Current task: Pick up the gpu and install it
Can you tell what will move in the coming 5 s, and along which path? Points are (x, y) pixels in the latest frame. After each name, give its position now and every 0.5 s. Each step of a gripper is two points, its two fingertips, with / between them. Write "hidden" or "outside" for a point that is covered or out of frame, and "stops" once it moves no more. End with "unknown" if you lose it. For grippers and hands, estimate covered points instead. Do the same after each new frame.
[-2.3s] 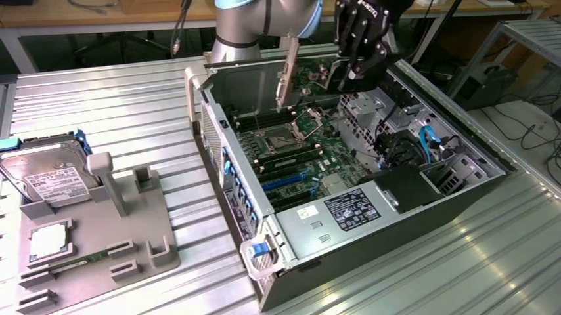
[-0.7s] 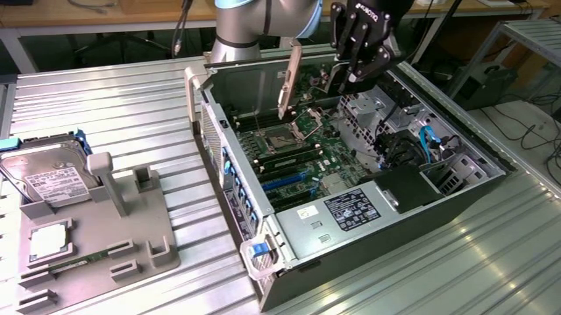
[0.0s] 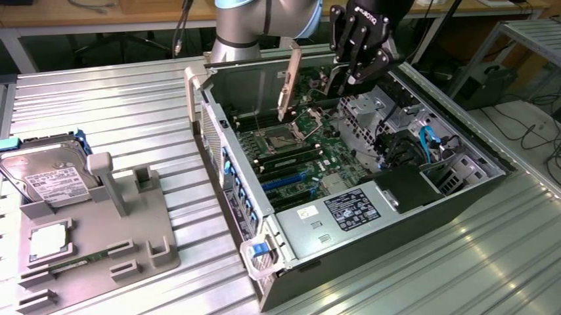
green graphics card with metal bracket: (328, 81) (327, 82) (327, 84) (327, 85) (327, 85) (327, 86) (327, 87) (327, 88) (327, 89) (325, 92) (323, 94)
gripper: (337, 84)/(343, 92) (336, 87)/(343, 94) (336, 87)/(342, 95) (336, 88)/(342, 96) (336, 88)/(342, 96) (335, 89)/(342, 96) (335, 89)/(342, 97) (335, 90)/(342, 97) (334, 91)/(341, 99) (333, 94)/(339, 102) (332, 96)/(338, 104)

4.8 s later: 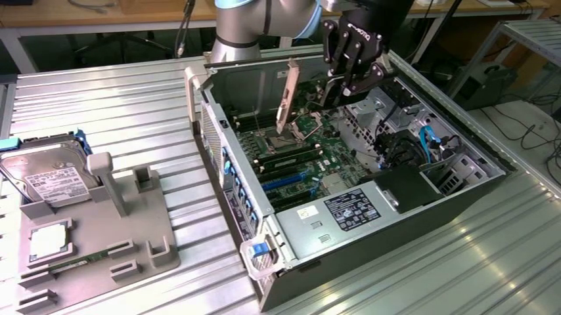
green graphics card with metal bracket: (323, 94) (322, 96) (320, 98) (319, 101) (317, 104) (316, 107) (315, 109) (314, 112) (312, 116) (311, 118) (310, 121)
gripper: (332, 95)/(339, 103) (332, 97)/(338, 105) (329, 99)/(336, 107) (327, 103)/(333, 111) (326, 106)/(332, 114) (325, 108)/(331, 116) (324, 111)/(330, 118) (323, 114)/(329, 121) (322, 117)/(328, 124) (321, 120)/(326, 127) (320, 121)/(325, 129)

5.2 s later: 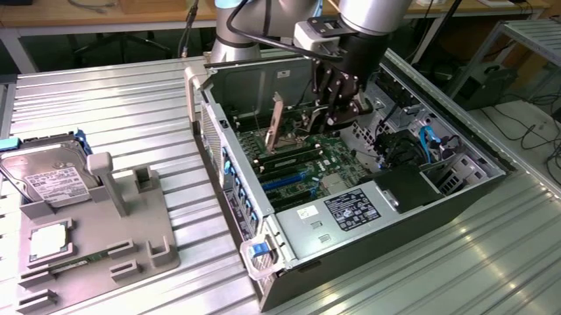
green graphics card with metal bracket: (309, 122) (309, 123) (308, 124) (308, 125) (307, 126) (306, 128) (306, 129) (305, 129) stops
gripper: (319, 122)/(325, 130) (319, 123)/(324, 131) (319, 124)/(324, 132) (318, 126)/(323, 133) (318, 127)/(323, 134) (317, 128)/(322, 135) (317, 129)/(322, 136) (316, 129)/(321, 137) stops

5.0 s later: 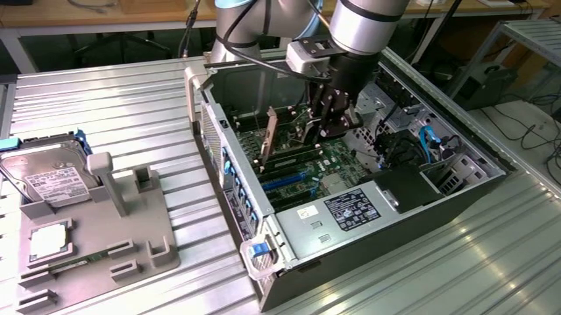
green graphics card with metal bracket: (302, 132) (301, 133) (300, 134) (299, 135) (298, 136) (297, 138) (296, 139) (295, 140) stops
gripper: (314, 133)/(319, 140) (313, 134)/(318, 141) (312, 135)/(317, 142) (311, 135)/(316, 143) (310, 136)/(315, 144) (308, 138)/(313, 145) (307, 139)/(312, 146) (306, 140)/(311, 147) stops

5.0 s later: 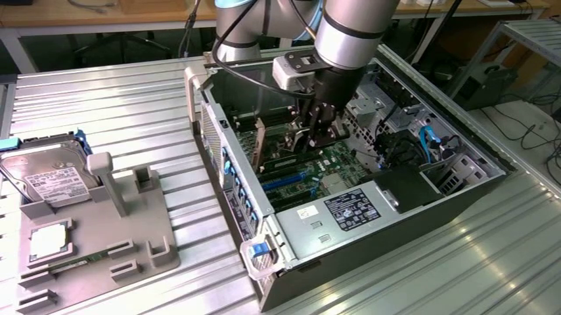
green graphics card with metal bracket: (292, 143) (291, 144) (290, 145) (290, 147) (289, 149) (288, 150) (288, 152) (287, 153) (286, 155) stops
gripper: (303, 142)/(308, 150) (302, 143)/(307, 151) (302, 144)/(306, 152) (301, 146)/(306, 153) (301, 148)/(305, 155) (300, 149)/(304, 157) (299, 150)/(303, 158) (298, 152)/(303, 159) (298, 153)/(303, 161) (298, 155)/(302, 162) (296, 159)/(300, 167)

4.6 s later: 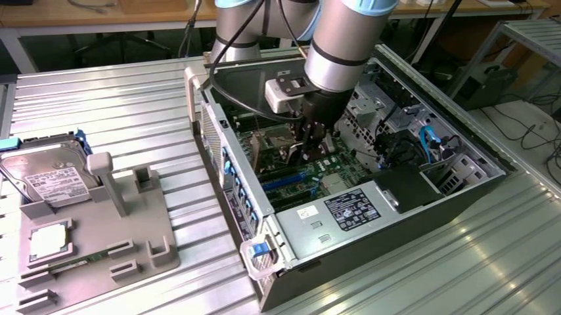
green graphics card with metal bracket: (286, 157) (285, 159) (285, 162) (284, 165) (283, 167) (281, 169) (279, 171) stops
gripper: (298, 155)/(302, 163) (296, 160)/(300, 167) (295, 162)/(299, 170) (294, 165)/(298, 172) (294, 167)/(298, 175) (293, 168)/(297, 175) (289, 168)/(293, 176) stops

